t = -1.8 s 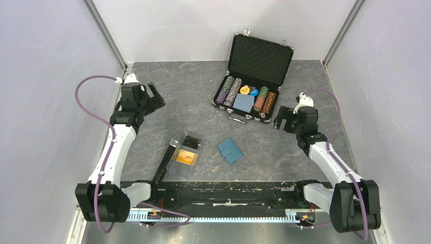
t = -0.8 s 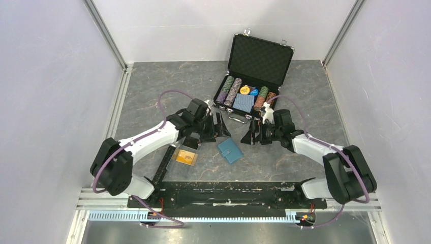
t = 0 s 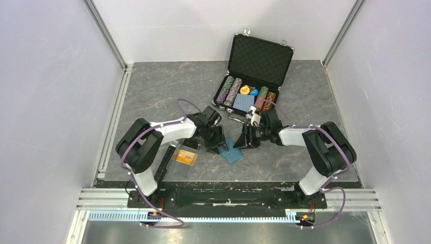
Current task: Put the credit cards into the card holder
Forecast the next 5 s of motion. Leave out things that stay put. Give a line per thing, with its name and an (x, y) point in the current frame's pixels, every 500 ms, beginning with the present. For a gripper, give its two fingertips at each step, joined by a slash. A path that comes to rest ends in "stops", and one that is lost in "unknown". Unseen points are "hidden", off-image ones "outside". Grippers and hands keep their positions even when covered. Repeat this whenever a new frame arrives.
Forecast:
blue card holder: (230, 151) (232, 150) (228, 141) (233, 126) (237, 112) (237, 115) (236, 117) stops
robot's left gripper: (220, 153)/(228, 150) (223, 152)/(229, 150) (218, 132)/(234, 128) (200, 110)/(217, 107) (219, 117)/(233, 116) (223, 116)/(235, 115) (225, 114)/(232, 114) (223, 117)/(234, 116) (227, 117)/(233, 116) (223, 125)/(225, 125) (215, 129)/(223, 129)
robot's right gripper: (234, 147)/(239, 148) (232, 146)/(233, 146) (230, 135)/(230, 135) (233, 113)/(233, 113) (237, 110)/(237, 110) (238, 112)/(238, 112) (238, 114)/(238, 114) stops

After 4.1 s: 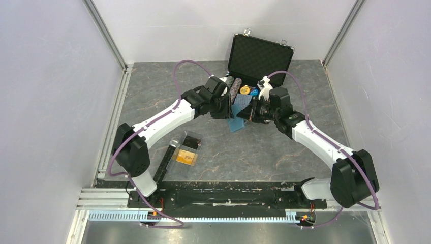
blue card holder: (236, 119) (236, 119) (236, 119) (236, 119) (237, 120) (235, 121) (233, 121) (233, 121) (233, 121) (225, 124) (230, 120)
robot's left gripper: (227, 117)/(232, 117) (219, 131)/(220, 131) (219, 124)/(228, 123) (226, 119)/(235, 119) (230, 120)/(234, 120) (228, 123)/(229, 123) (210, 130)/(218, 128) (216, 123)/(223, 121) (221, 124)/(223, 124) (222, 117)/(222, 117) (221, 92)/(221, 92)
robot's right gripper: (238, 115)/(238, 115) (238, 116)/(238, 116) (238, 116)/(238, 116) (238, 116)/(238, 116) (239, 117)/(239, 117) (238, 118)/(238, 118) (237, 117)/(237, 117) (237, 117)/(237, 117) (238, 116)/(238, 116) (237, 111)/(247, 112) (243, 89)/(254, 82)

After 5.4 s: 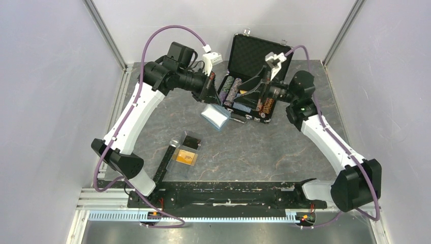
blue card holder: (216, 117) (218, 116) (221, 118) (224, 122) (229, 117) (229, 117) (229, 119) stops
robot's left gripper: (221, 103)/(221, 103) (221, 103)/(221, 103) (223, 103)/(223, 103) (212, 101)/(220, 104) (204, 119)/(211, 115) (213, 122)/(219, 119) (219, 116)/(223, 113) (223, 106)/(226, 104) (224, 107)/(225, 106) (216, 110)/(223, 109) (223, 101)/(227, 100)
robot's right gripper: (234, 99)/(237, 88) (223, 114)/(227, 104) (221, 111)/(221, 111) (224, 110)/(224, 110) (229, 107)/(229, 107) stops

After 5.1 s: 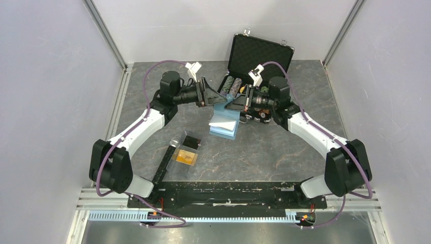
robot's left gripper: (222, 101)/(227, 100) (208, 111)/(214, 107) (214, 121)/(219, 119) (213, 127)/(218, 125) (220, 116)/(224, 114) (225, 111)/(227, 111) (213, 111)/(221, 111) (220, 110)/(224, 110) (220, 109)/(220, 109) (218, 113)/(218, 113) (222, 117)/(222, 117)
robot's right gripper: (225, 107)/(225, 107) (226, 109)/(226, 109) (226, 111)/(226, 111) (227, 112)/(227, 112) (227, 112)/(227, 112) (225, 107)/(225, 107) (224, 106)/(224, 106) (225, 107)/(225, 107) (228, 108)/(232, 111) (232, 112)/(238, 111) (228, 115)/(232, 113)

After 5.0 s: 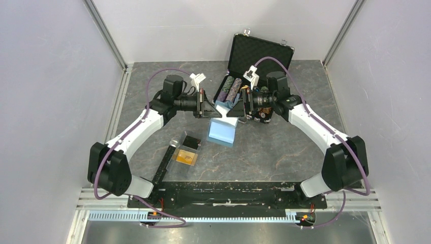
blue card holder: (224, 124) (222, 129) (235, 139) (247, 145) (249, 147) (251, 148) (250, 149) (250, 149) (247, 150) stops
robot's left gripper: (222, 116)/(222, 116) (219, 118)/(223, 117) (216, 121)/(222, 120) (240, 136)/(240, 136) (243, 145)/(243, 145) (246, 147)/(246, 147) (245, 146)/(245, 146) (246, 145)/(246, 145) (243, 147)/(243, 147) (237, 151)/(237, 151) (235, 153)/(235, 153)
robot's right gripper: (227, 114)/(233, 111) (229, 116)/(229, 116) (246, 132)/(246, 132) (259, 142)/(259, 142) (261, 148)/(261, 148) (260, 145)/(267, 151) (264, 134)/(268, 134) (256, 146)/(256, 146) (258, 145)/(258, 145) (257, 145)/(257, 145) (258, 149)/(258, 149)

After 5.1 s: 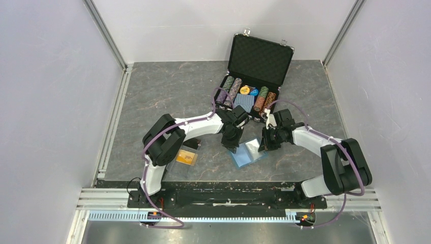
black microphone: (165, 162) (165, 162) (165, 162) (165, 162) (165, 162) hidden (109, 125) stops
clear plastic tray: (187, 151) (187, 151) (187, 151) (187, 151) (187, 151) (185, 139) (189, 133) (198, 135) stops
orange credit card: (186, 157) (186, 157) (186, 157) (186, 157) (186, 157) (178, 141) (179, 133) (189, 135) stops
black credit card: (192, 142) (192, 142) (192, 142) (192, 142) (192, 142) (193, 135) (199, 131) (209, 135) stops
robot's left gripper: (235, 152)/(235, 152) (234, 149)/(234, 149) (232, 146)/(235, 147) (212, 129)/(222, 128) (192, 134)/(205, 131) (199, 134)/(202, 133) (209, 133)/(209, 133) (215, 139)/(223, 138) (205, 130)/(213, 128) (203, 136)/(209, 135) (203, 137)/(207, 136)
robot's right gripper: (259, 151)/(259, 151) (260, 160)/(260, 160) (261, 161)/(261, 161) (258, 152)/(258, 152) (253, 142)/(253, 142) (252, 140)/(252, 140) (252, 141)/(252, 141) (248, 139)/(249, 139) (229, 130)/(236, 131) (219, 132)/(226, 133) (217, 130)/(218, 131)

